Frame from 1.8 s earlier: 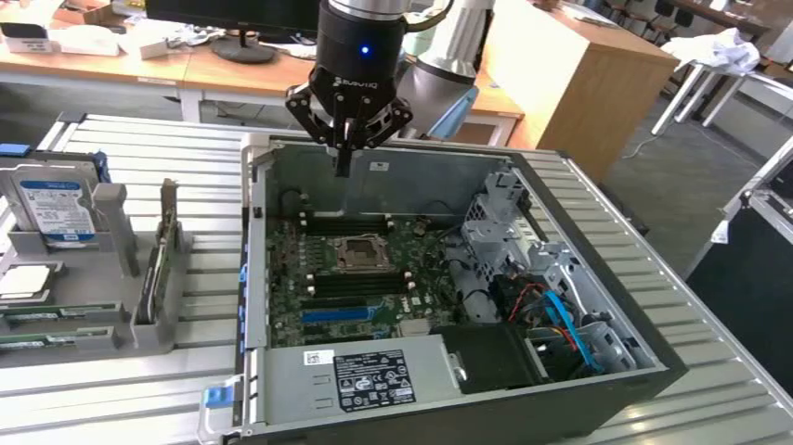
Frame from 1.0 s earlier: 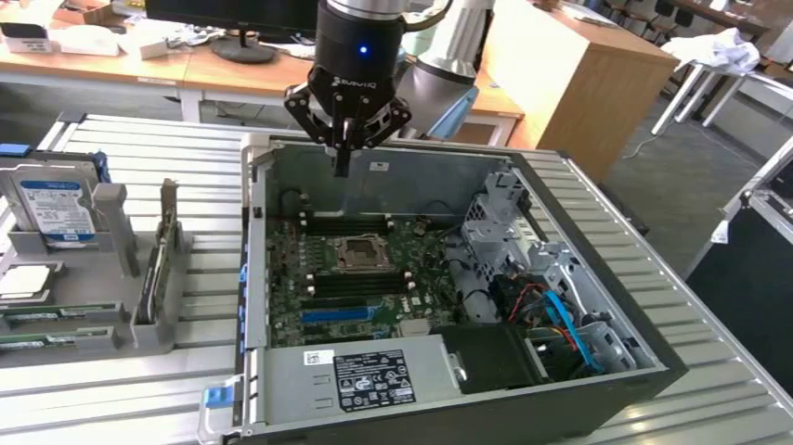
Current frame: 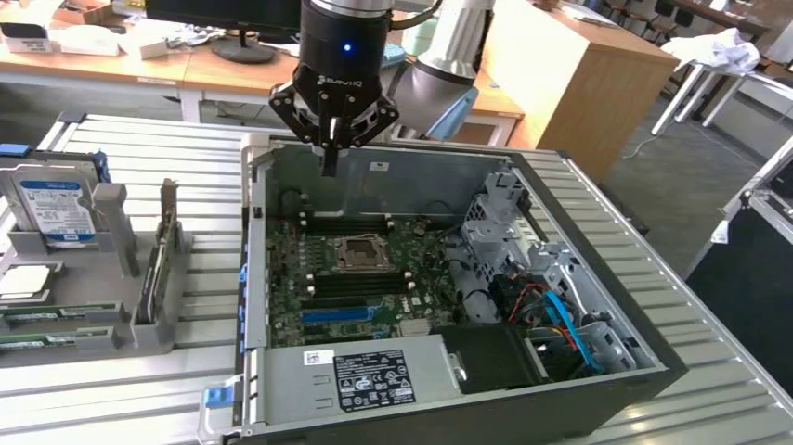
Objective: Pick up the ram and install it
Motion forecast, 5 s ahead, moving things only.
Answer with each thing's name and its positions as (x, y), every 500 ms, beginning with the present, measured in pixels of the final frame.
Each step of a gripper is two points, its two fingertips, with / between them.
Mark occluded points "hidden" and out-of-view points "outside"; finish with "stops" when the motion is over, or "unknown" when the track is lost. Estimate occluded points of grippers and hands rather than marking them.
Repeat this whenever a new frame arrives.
gripper: (327, 172)/(327, 172) (321, 172)/(321, 172) (316, 171)/(315, 171) (310, 171)/(309, 171) (303, 171)/(303, 171) (296, 171)/(296, 171) (289, 170)/(289, 170) (282, 170)/(281, 170) (274, 170)/(273, 170) (266, 170)/(266, 169) (258, 169)/(258, 169)

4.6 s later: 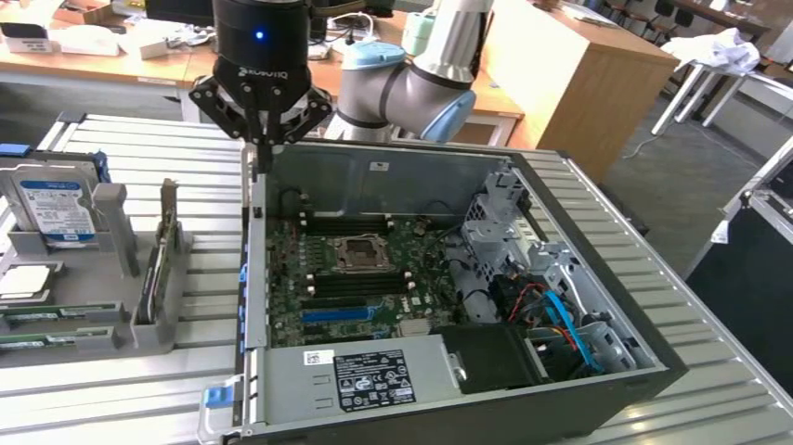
gripper: (265, 169)/(264, 169) (257, 169)/(256, 169) (249, 169)/(249, 169) (240, 169)/(240, 168) (230, 168)/(230, 168) (219, 167)/(219, 167) (208, 167)/(207, 167) (196, 166)/(195, 166) (185, 166)/(184, 166) (172, 166)/(171, 166) (158, 165)/(157, 165)

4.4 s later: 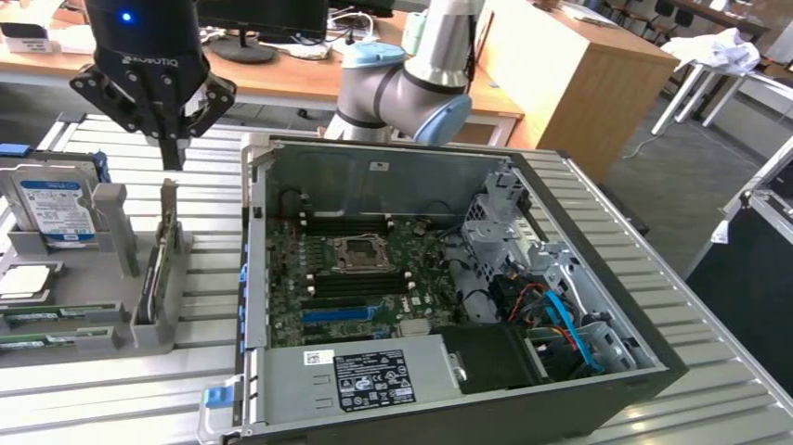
gripper: (175, 166)/(174, 166) (161, 165)/(160, 165) (146, 164)/(145, 164) (130, 164)/(129, 163) (112, 163)/(111, 163) (96, 162)/(96, 162) (83, 162)/(82, 161) (69, 161)/(68, 161) (55, 160)/(55, 160) (42, 160)/(41, 160) (33, 160)/(32, 160)

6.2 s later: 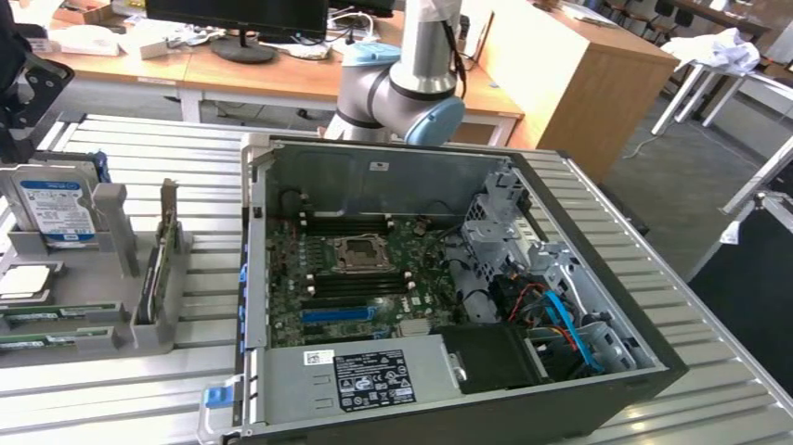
black case with silver edges: (755, 278) (758, 288) (758, 290) (758, 287) (758, 287) (762, 300) hidden hidden hidden hidden hidden

